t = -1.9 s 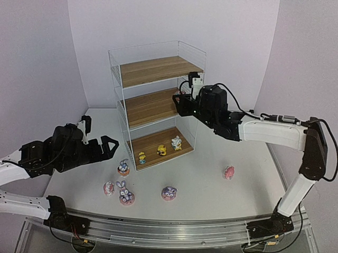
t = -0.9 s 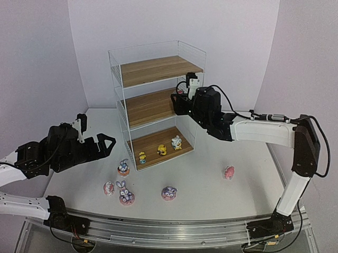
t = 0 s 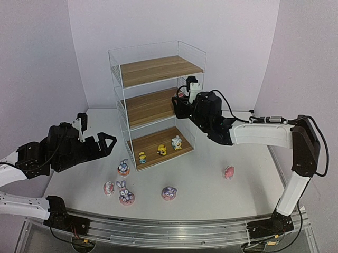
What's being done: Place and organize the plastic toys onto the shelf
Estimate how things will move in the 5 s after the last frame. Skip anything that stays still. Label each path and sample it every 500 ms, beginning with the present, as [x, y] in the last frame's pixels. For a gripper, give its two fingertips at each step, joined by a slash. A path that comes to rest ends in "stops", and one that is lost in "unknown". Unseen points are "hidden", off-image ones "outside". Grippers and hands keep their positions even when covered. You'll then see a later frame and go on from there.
pink floppy-eared figurine: [229, 172] [229, 172] [229, 172] [229, 172] [229, 172] [229, 172] [229, 172] [229, 172] [218, 166] [192, 169] [168, 172]
robot's left gripper: [97, 146]/[115, 140] [97, 146]/[116, 141] [97, 146]/[116, 140] [97, 146]/[116, 140] [99, 152]/[118, 148] [102, 158]/[120, 156] [103, 159]/[121, 157] [104, 160]/[121, 158] [114, 161]/[129, 163] [151, 168]/[148, 179] [165, 176]/[152, 183]
robot's right gripper: [175, 99]/[184, 98] [174, 100]/[185, 99] [171, 101]/[189, 100] [175, 97]/[195, 97] [197, 119]/[216, 118] [214, 165]/[234, 167] [222, 170]/[240, 174] [225, 171]/[233, 172] [213, 163]/[221, 165] [181, 174]/[178, 171] [171, 175]/[165, 170]

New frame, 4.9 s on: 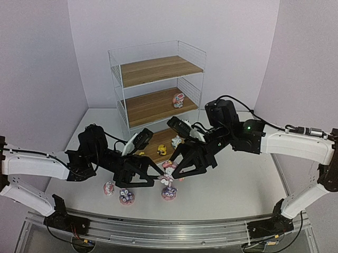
pink floppy-eared figurine: [169, 172] [162, 171] [163, 172] [161, 154] [157, 139] [158, 138] [159, 136] [158, 135] [164, 128] [170, 116] [165, 110]
robot's left gripper: [165, 176]/[153, 183] [165, 179]/[154, 183] [165, 181]/[158, 182] [161, 163]/[158, 168] [155, 144]/[159, 150] [155, 144]/[160, 149] [156, 141]/[161, 147] [155, 140]/[161, 146] [145, 134]/[161, 148] [111, 141]/[129, 146] [106, 144]/[124, 146]
robot's right gripper: [173, 175]/[167, 170] [166, 173]/[159, 167] [168, 175]/[158, 167] [170, 159]/[169, 141] [170, 140]/[180, 139] [153, 136]/[164, 139] [152, 133]/[161, 137] [153, 132]/[160, 135] [155, 131]/[164, 131] [162, 113]/[174, 110] [157, 111]/[169, 108]

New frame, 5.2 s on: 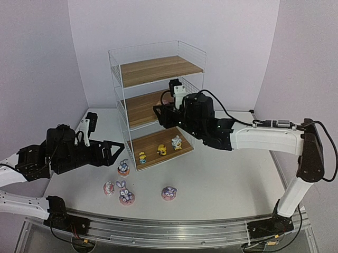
robot's left gripper: [105, 145]/[123, 147] [102, 144]/[120, 146] [101, 145]/[120, 147] [101, 145]/[120, 147] [101, 145]/[120, 147] [101, 145]/[120, 147] [101, 145]/[120, 147] [102, 144]/[121, 146] [102, 144]/[121, 147] [101, 148]/[119, 149] [102, 159]/[120, 159]
robot's right gripper: [156, 108]/[169, 105] [155, 107]/[167, 105] [153, 105]/[166, 103] [154, 104]/[167, 101] [155, 104]/[167, 101] [153, 103]/[169, 101] [152, 105]/[170, 101] [154, 106]/[175, 102] [161, 106]/[182, 103] [180, 123]/[198, 119] [176, 166]/[193, 161]

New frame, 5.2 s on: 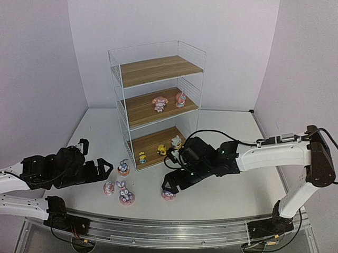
pink figurine with white bonnet: [109, 188] [109, 188] [109, 188] [109, 188] [108, 186] [112, 166] [130, 169] [148, 173] [161, 176] [164, 177] [165, 168]
robot's left gripper: [93, 172]/[112, 167] [89, 187]/[107, 181] [97, 187]/[112, 183] [101, 189]/[113, 187] [104, 187]/[111, 186] [107, 165]/[114, 164] [140, 160]/[142, 164] [158, 169]/[154, 177] [161, 173]/[158, 180] [163, 172]/[160, 179] [164, 164]/[161, 171]
robot's right gripper: [164, 186]/[181, 179] [165, 178]/[184, 172] [166, 177]/[186, 170] [169, 177]/[188, 170] [171, 177]/[190, 171] [169, 182]/[184, 170] [167, 182]/[174, 166] [166, 179]/[168, 161] [160, 176]/[162, 163] [162, 175]/[165, 161] [167, 181]/[171, 164]

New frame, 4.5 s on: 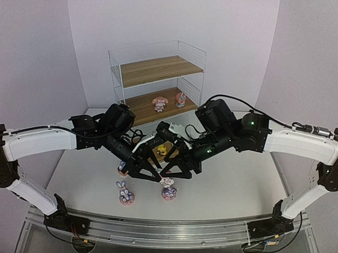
pink figurine with white bonnet: [164, 177] [165, 168] [165, 165] [165, 163] [163, 158] [159, 151] [156, 146] [149, 150] [144, 158] [144, 160] [142, 161]
robot's left gripper: [162, 172]/[160, 179] [163, 165]/[161, 172] [164, 159]/[161, 166] [164, 159]/[162, 166] [158, 153]/[148, 175] [149, 140]/[128, 170] [152, 147]/[143, 160] [151, 141]/[135, 159] [152, 154]/[130, 174] [150, 155]/[128, 173] [148, 149]/[127, 169]
robot's right gripper: [161, 175]/[165, 161] [167, 181]/[171, 164] [166, 180]/[170, 164] [167, 171]/[168, 162] [163, 170]/[163, 167] [159, 170]/[155, 168] [160, 149]/[160, 147] [146, 165]/[145, 165] [152, 165]/[147, 166] [151, 168]/[145, 169] [149, 170]/[143, 171]

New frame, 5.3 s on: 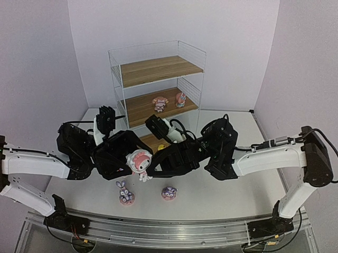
pink figurine with white bonnet: [140, 163] [140, 163] [133, 160] [131, 155] [139, 173] [148, 191] [155, 193] [156, 180] [154, 176] [154, 174] [154, 173]
robot's left gripper: [151, 152]/[131, 170] [152, 154]/[132, 170] [145, 149]/[125, 168] [138, 135]/[128, 153] [145, 157]/[138, 174] [157, 184]/[143, 198] [162, 184]/[149, 196] [160, 169]/[154, 182] [157, 168]/[151, 179] [154, 163]/[149, 176] [158, 164]/[153, 176]
robot's right gripper: [147, 171]/[142, 173] [148, 172]/[142, 174] [151, 167]/[136, 170] [161, 167]/[148, 170] [178, 177]/[173, 162] [186, 200]/[170, 171] [166, 202]/[158, 175] [161, 200]/[159, 168] [155, 201]/[157, 165] [163, 190]/[175, 163] [150, 185]/[164, 167]

